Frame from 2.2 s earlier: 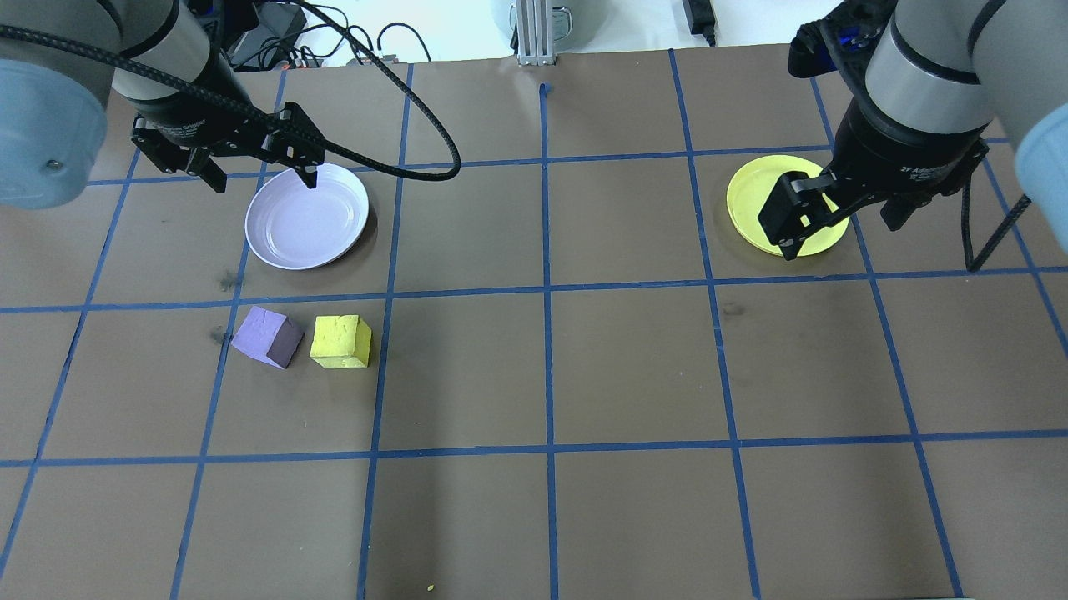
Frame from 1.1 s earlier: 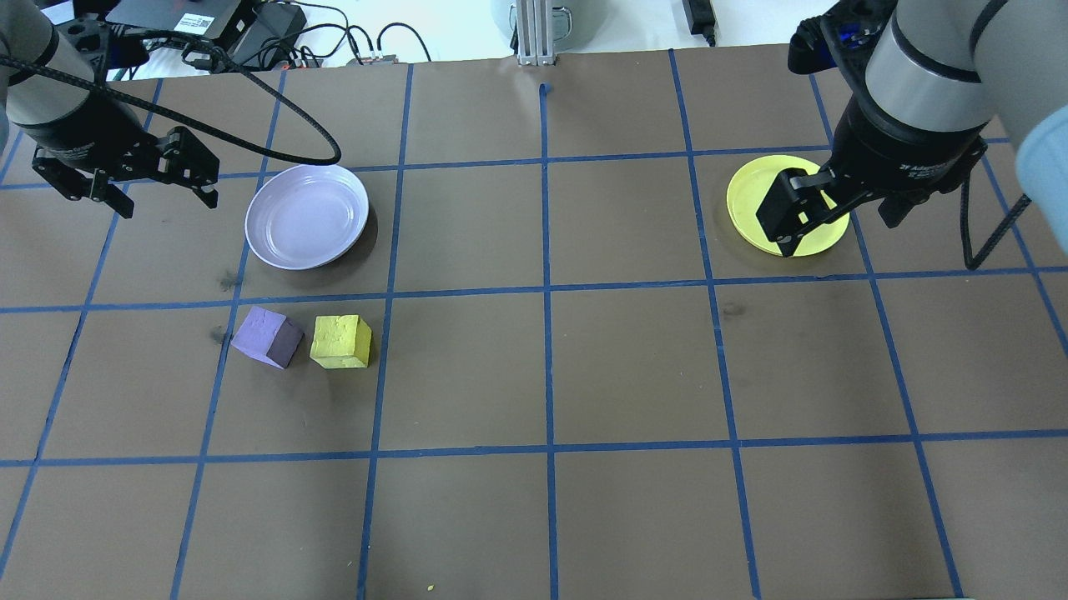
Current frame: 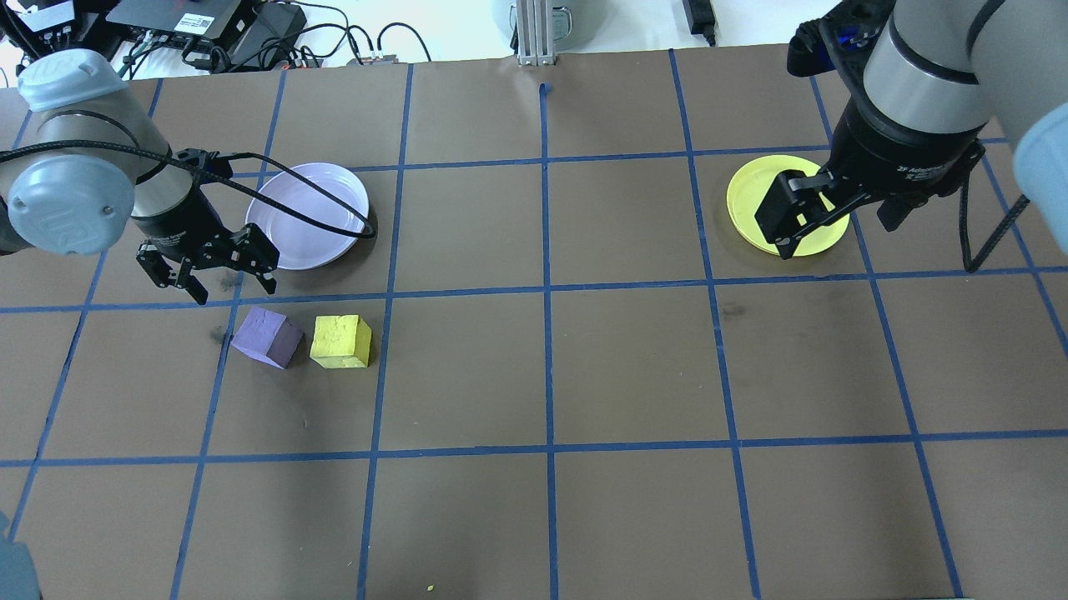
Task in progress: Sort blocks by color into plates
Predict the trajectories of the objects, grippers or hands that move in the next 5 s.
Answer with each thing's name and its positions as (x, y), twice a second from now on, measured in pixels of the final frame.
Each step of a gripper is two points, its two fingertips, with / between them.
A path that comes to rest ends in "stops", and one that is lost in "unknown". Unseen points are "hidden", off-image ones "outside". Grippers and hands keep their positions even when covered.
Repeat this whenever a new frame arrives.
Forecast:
purple block: (267, 337) (267, 337) (267, 337) (268, 338) (270, 342) (252, 321) (232, 235) (254, 181) (282, 188) (299, 200) (307, 202)
robot's left gripper: (210, 302)/(274, 293) (225, 314)/(285, 309) (230, 327)/(288, 326) (250, 336)/(283, 335) (265, 338)/(268, 338) (239, 327)/(247, 327) (209, 214)/(219, 215) (251, 173)/(261, 172) (268, 186)/(290, 183) (260, 193)/(314, 186) (275, 192)/(329, 183)

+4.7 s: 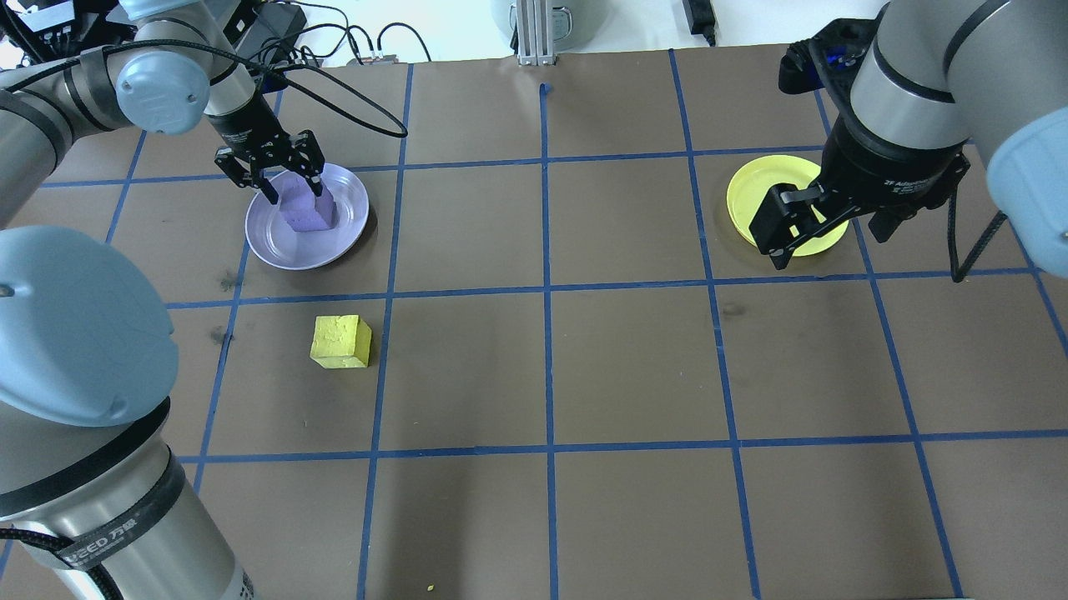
robot's left gripper: (268, 195)/(322, 186) (279, 183)/(334, 174) (337, 198)/(396, 194) (326, 258)/(384, 259) (324, 312)/(381, 313) (316, 312)/(373, 313) (286, 313)/(343, 309) (285, 319)/(343, 312) (280, 308)/(340, 300) (296, 307)/(357, 296) (298, 309)/(358, 302)

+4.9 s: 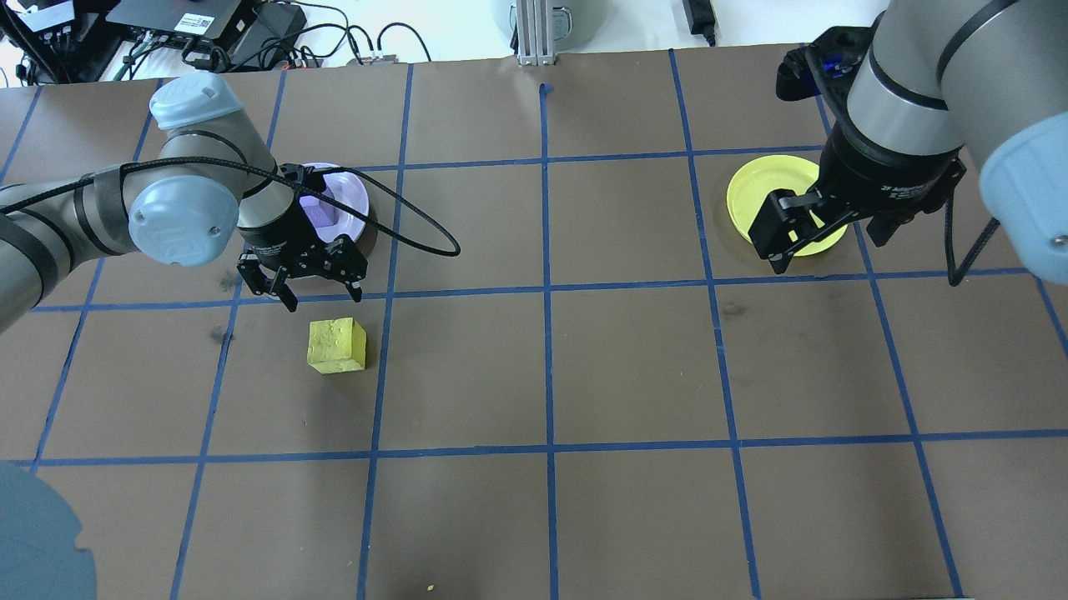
yellow block: (335, 345) (335, 345) (335, 345) (337, 345) (440, 342) (549, 363) (580, 356) (600, 341) (610, 331) (621, 334) (622, 335)
robot's left gripper: (297, 307)/(357, 300) (305, 334)/(361, 327) (337, 342)/(340, 342) (336, 339)/(342, 338) (433, 333)/(437, 333) (554, 363)/(562, 361) (579, 351)/(591, 347) (581, 340)/(625, 326) (573, 343)/(635, 321) (573, 339)/(635, 317) (523, 283)/(586, 265)
robot's right gripper: (778, 264)/(871, 240) (778, 266)/(871, 242) (777, 266)/(870, 242) (777, 266)/(870, 241) (778, 266)/(870, 241) (778, 266)/(871, 242) (778, 266)/(871, 241) (776, 266)/(869, 241) (774, 268)/(865, 243) (772, 269)/(858, 242) (741, 255)/(827, 240)

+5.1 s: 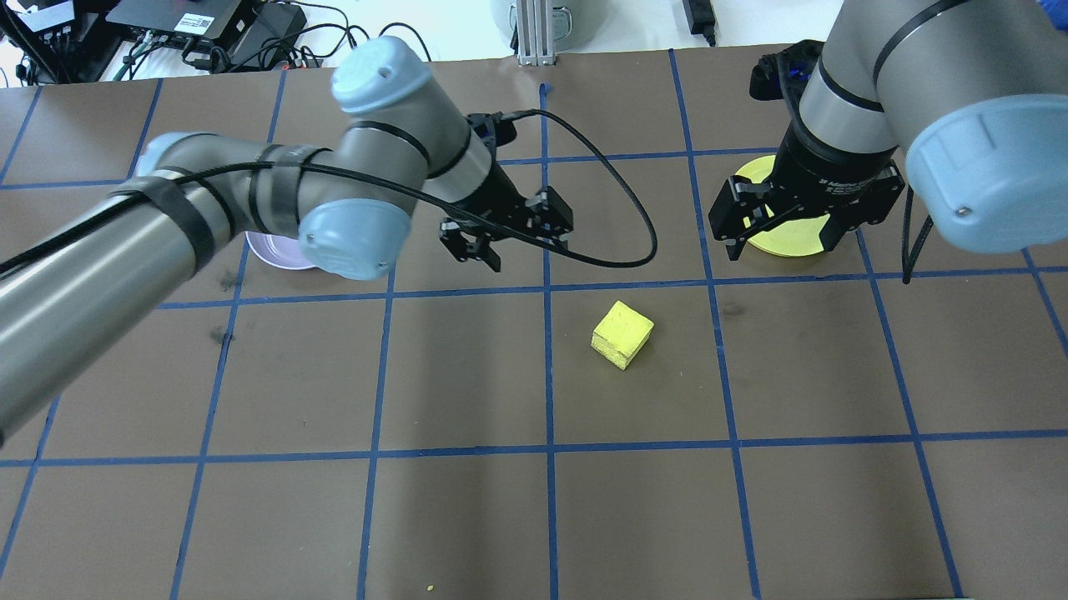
yellow block: (622, 335) (622, 335) (622, 335) (622, 335) (622, 335) (622, 335) (622, 334) (623, 307) (706, 237) (804, 190) (832, 178)
robot's left gripper: (505, 269)/(568, 253) (328, 227)/(393, 221) (237, 214)/(320, 210) (222, 211)/(309, 207) (215, 211)/(304, 208) (209, 208)/(300, 205) (202, 217)/(294, 210) (217, 217)/(307, 207) (221, 213)/(310, 203) (180, 210)/(272, 203) (160, 214)/(254, 210)
robot's right gripper: (735, 253)/(823, 244) (694, 251)/(775, 277) (603, 276)/(671, 310) (600, 307)/(664, 333) (592, 303)/(651, 328) (594, 320)/(651, 343) (622, 341)/(622, 341) (625, 296)/(625, 296) (729, 211)/(729, 211) (851, 177)/(851, 177) (838, 169)/(838, 169)

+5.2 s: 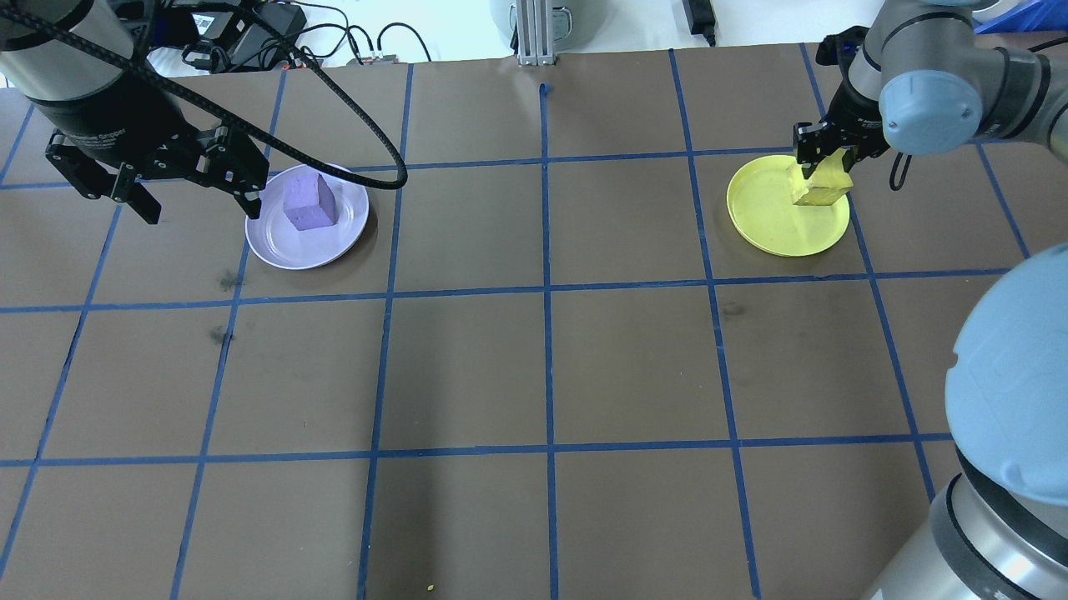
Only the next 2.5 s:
yellow block: (821, 178) (808, 191) (799, 202) stops
robot's left gripper: (159, 215)/(254, 211) (160, 216)/(254, 212) (159, 216)/(254, 212) (159, 215)/(253, 212) (160, 215)/(255, 211) (186, 215)/(276, 207)
robot's right gripper: (817, 174)/(830, 173) (785, 188)/(846, 182) (799, 165)/(864, 158) (834, 132)/(919, 127) (806, 178)/(905, 174) (770, 190)/(867, 185)

